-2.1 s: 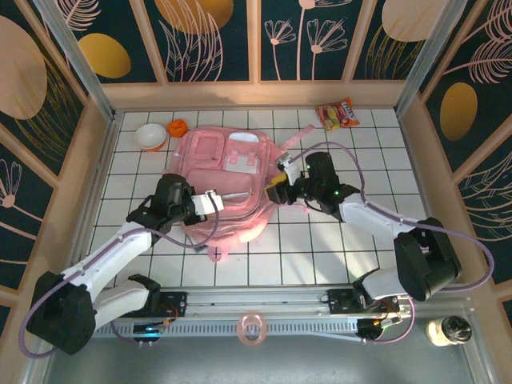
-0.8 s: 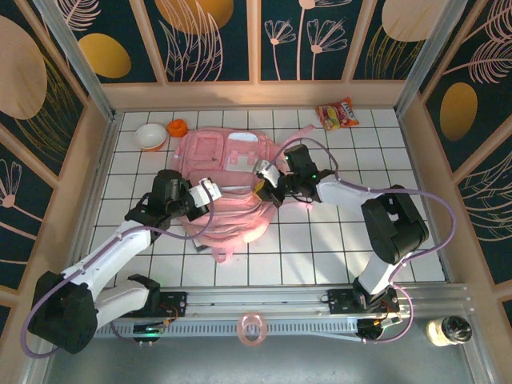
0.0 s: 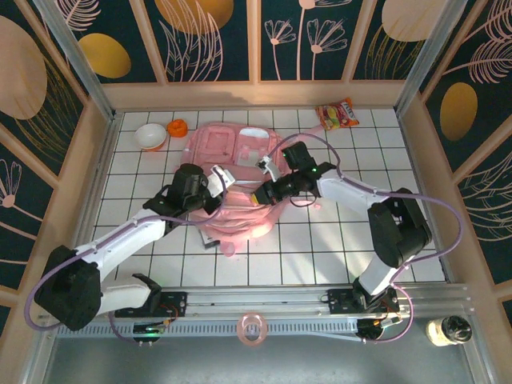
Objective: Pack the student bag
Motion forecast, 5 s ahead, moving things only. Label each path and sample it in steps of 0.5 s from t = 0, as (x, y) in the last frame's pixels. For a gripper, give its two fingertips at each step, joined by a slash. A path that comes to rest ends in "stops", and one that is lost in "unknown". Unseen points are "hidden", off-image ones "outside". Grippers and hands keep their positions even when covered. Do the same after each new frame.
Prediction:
pink backpack: (235, 181) (238, 182) (238, 182) (238, 182) (238, 182) (238, 182) (238, 182) (239, 181) (248, 182) (255, 183) (255, 183)
small white and black box: (208, 236) (218, 236) (218, 236) (218, 236) (218, 236) (218, 236) (218, 236) (221, 236) (232, 237) (242, 238) (242, 238)
robot's left gripper: (226, 187)/(226, 187) (234, 182)/(245, 196) (235, 195)/(243, 208) (242, 195)/(247, 204) (247, 195)/(251, 202) (249, 199)/(249, 199) (247, 204)/(247, 204) (245, 206)/(245, 206) (204, 190)/(204, 190) (209, 186)/(222, 193) (253, 174)/(265, 193)
robot's right gripper: (252, 200)/(252, 200) (253, 198)/(254, 199) (252, 196)/(252, 196) (251, 196)/(251, 196) (251, 196)/(251, 196) (256, 189)/(261, 196) (261, 190)/(267, 199) (263, 194)/(263, 194) (278, 185)/(278, 185) (286, 182)/(287, 182) (285, 180)/(285, 180)

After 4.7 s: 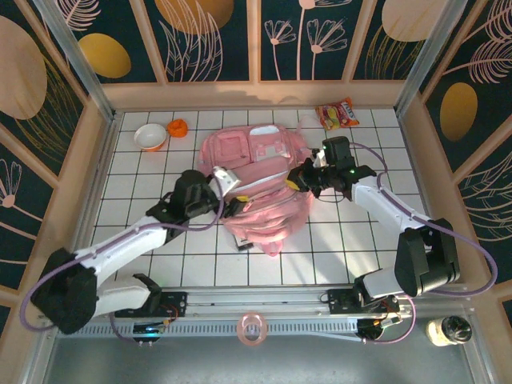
pink backpack: (255, 183) (254, 183) (254, 183) (250, 183) (246, 179) (235, 166) (234, 164) (234, 163) (232, 164) (234, 170) (237, 177)
robot's left gripper: (231, 180)/(244, 196) (258, 179)/(264, 189) (259, 179)/(259, 179) (256, 177)/(257, 177) (240, 154)/(240, 155) (228, 136)/(228, 136) (225, 131)/(225, 132) (223, 131)/(224, 131) (226, 139)/(227, 139) (239, 164)/(240, 164) (247, 171)/(248, 171)
robot's right gripper: (286, 181)/(286, 181) (285, 179)/(285, 179) (279, 179)/(290, 189) (288, 190)/(289, 190) (296, 160)/(305, 166) (260, 223)/(280, 222) (240, 251)/(265, 241) (244, 246)/(257, 240) (249, 240)/(262, 236) (266, 209)/(278, 208) (264, 179)/(274, 183)

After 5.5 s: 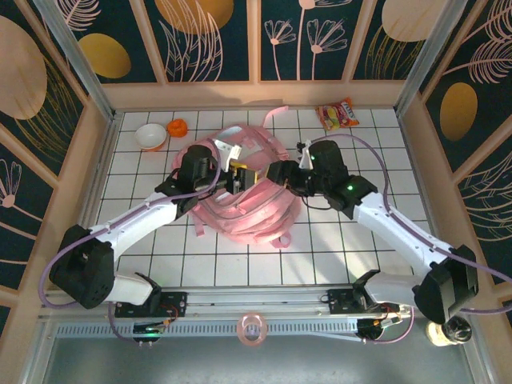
robot's left gripper: (246, 168)/(256, 172) (223, 180)/(233, 202) (224, 192)/(230, 213) (233, 203)/(233, 203) (236, 199)/(236, 199) (236, 197)/(236, 197) (236, 196)/(236, 196) (235, 180)/(245, 202) (256, 180)/(260, 187) (259, 185)/(259, 185) (257, 192)/(257, 192)
robot's right gripper: (267, 174)/(277, 180) (264, 179)/(273, 185) (259, 184)/(268, 187) (253, 207)/(264, 204) (244, 209)/(258, 202) (258, 199)/(259, 198) (270, 194)/(271, 194) (281, 189)/(282, 189) (282, 192)/(282, 192) (277, 190)/(280, 189) (297, 180)/(297, 180)

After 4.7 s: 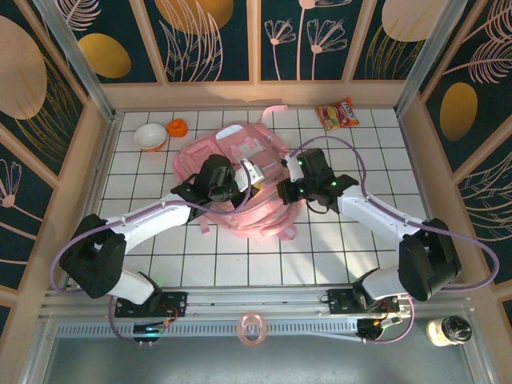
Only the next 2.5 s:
pink backpack: (239, 179) (244, 187) (243, 195) stops
robot's left gripper: (259, 185)/(259, 186) (258, 199)/(258, 199) (260, 202)/(261, 216) (179, 166)/(208, 173) (132, 192)/(161, 184) (128, 180)/(156, 172)
robot's right gripper: (279, 189)/(279, 189) (296, 177)/(296, 177) (289, 170)/(291, 171) (328, 167)/(351, 176) (345, 178)/(371, 183) (343, 173)/(370, 176)

